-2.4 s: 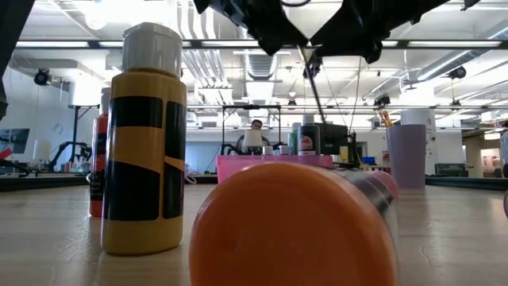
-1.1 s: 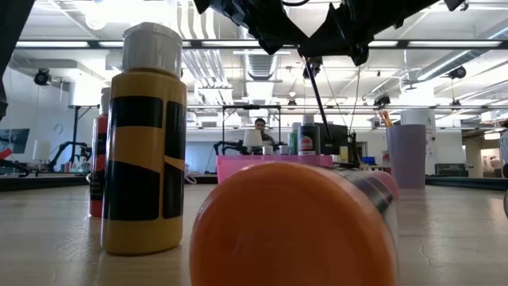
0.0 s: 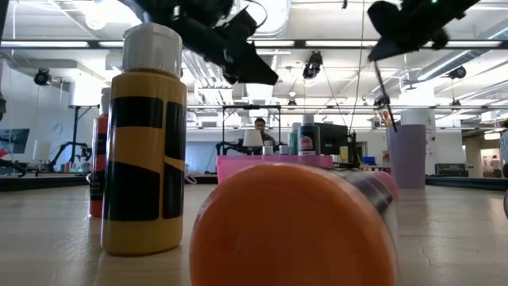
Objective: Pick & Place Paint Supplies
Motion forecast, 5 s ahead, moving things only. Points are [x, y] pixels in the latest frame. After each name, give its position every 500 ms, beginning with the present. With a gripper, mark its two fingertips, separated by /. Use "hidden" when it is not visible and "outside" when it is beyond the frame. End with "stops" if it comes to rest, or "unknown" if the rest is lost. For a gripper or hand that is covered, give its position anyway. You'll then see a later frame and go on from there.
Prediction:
black paintbrush: [384, 90] [400, 76] [407, 95] [410, 113] [413, 126] [414, 134] [415, 139] [418, 143] stops
robot's left gripper: [275, 82]/[277, 77] [271, 70]/[273, 65] [271, 69]/[274, 63] [271, 69]/[274, 63] [271, 69]/[273, 63] [271, 69]/[273, 63] [271, 69]/[273, 64] [271, 70]/[273, 64] [271, 70]/[273, 64] [265, 87]/[268, 81] [219, 139]/[211, 139]
robot's right gripper: [368, 60]/[369, 60] [393, 46]/[394, 46] [401, 66]/[402, 66] [407, 85]/[408, 85] [408, 94]/[409, 94] [410, 102]/[410, 102] [407, 108]/[412, 108] [403, 105]/[417, 105] [387, 68]/[403, 65] [351, 36]/[358, 37] [320, 34]/[322, 35]

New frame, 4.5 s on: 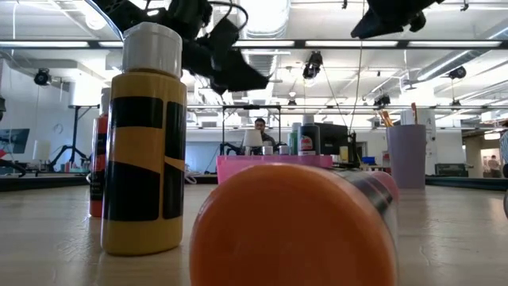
black paintbrush: hidden hidden hidden hidden hidden hidden hidden [302, 156] [310, 142] [318, 129] [338, 125]
robot's left gripper: [265, 87]/[268, 81] [219, 139]/[211, 139] [215, 165]/[204, 165] [213, 193]/[202, 193] [212, 196]/[206, 197] [209, 196]/[209, 196] [231, 176]/[231, 176] [246, 161]/[246, 161] [249, 156]/[249, 156] [262, 135]/[262, 135] [259, 139]/[258, 139]
robot's right gripper: [351, 36]/[358, 37] [320, 34]/[322, 35] [294, 44]/[296, 44] [294, 42]/[297, 43] [293, 42]/[298, 43] [295, 43]/[297, 44] [296, 80]/[298, 81] [274, 134]/[280, 136] [271, 140]/[280, 140] [275, 142]/[280, 142] [285, 146]/[285, 146]

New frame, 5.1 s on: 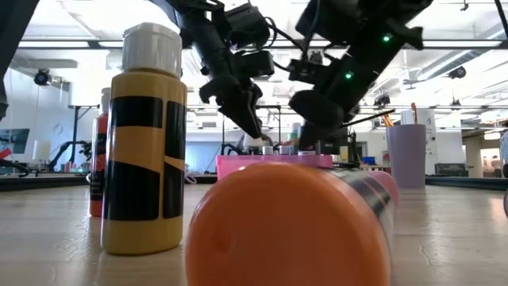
black paintbrush: [344, 126] [414, 72] [443, 78] hidden hidden hidden hidden hidden hidden hidden hidden
robot's left gripper: [257, 136]/[255, 137] [286, 121]/[286, 120] [308, 84]/[310, 80] [331, 54]/[332, 47] outside outside outside outside outside outside outside
robot's right gripper: [299, 147]/[299, 147] [368, 69]/[368, 69] [400, 75]/[400, 75] outside outside outside outside outside outside outside outside

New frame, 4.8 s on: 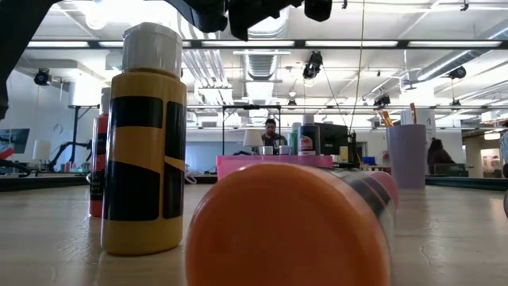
black paintbrush: hidden hidden hidden hidden hidden [371, 59] [370, 77] [369, 83] [367, 85] stops
robot's left gripper: outside outside outside outside outside [357, 3]/[357, 3] [346, 31]/[346, 31] stops
robot's right gripper: outside outside outside outside outside outside [373, 21]/[375, 36] [356, 42]/[362, 53] [341, 48]/[347, 54] [342, 53]/[343, 53] [343, 53]/[343, 53]

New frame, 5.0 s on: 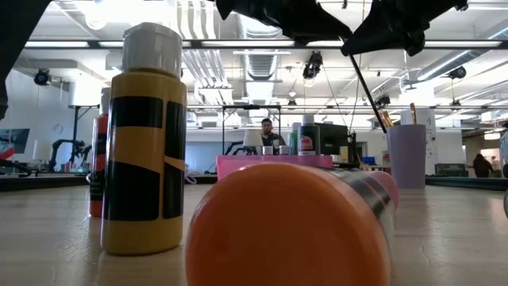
black paintbrush: [364, 85] [384, 78] [402, 76] [410, 96] [413, 116] [415, 127] [414, 136] [413, 145] stops
robot's left gripper: [346, 35]/[344, 31] [312, 79]/[314, 74] [313, 47]/[317, 39] [313, 49]/[317, 41] stops
robot's right gripper: [343, 53]/[343, 53] [381, 42]/[381, 42] [396, 50]/[396, 50] [403, 68]/[403, 68] [406, 84]/[407, 84] [410, 91]/[410, 91] [410, 100]/[411, 100] [399, 94]/[413, 92] [384, 58]/[402, 55] [353, 19]/[361, 22] [343, 7]/[346, 9]

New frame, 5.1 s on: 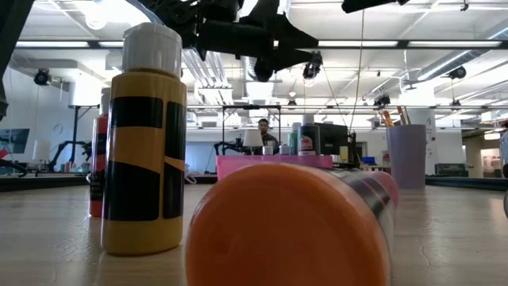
robot's left gripper: [312, 56]/[316, 43] [285, 55]/[284, 39] [195, 7]/outside [99, 27]/outside [94, 82]/[62, 61] [106, 98]/[69, 81] [127, 100]/[90, 88] [137, 105]/[99, 95] [142, 104]/[106, 95] [142, 119]/[103, 108] [140, 117]/[110, 108]
robot's right gripper: [343, 9]/[345, 11] [351, 17]/[351, 17] [349, 13]/[350, 15] [344, 6]/[346, 9] [344, 5]/[346, 8] [344, 7]/[345, 8] [344, 6]/[346, 9] [344, 8]/[346, 12] [345, 19]/[346, 20] stops

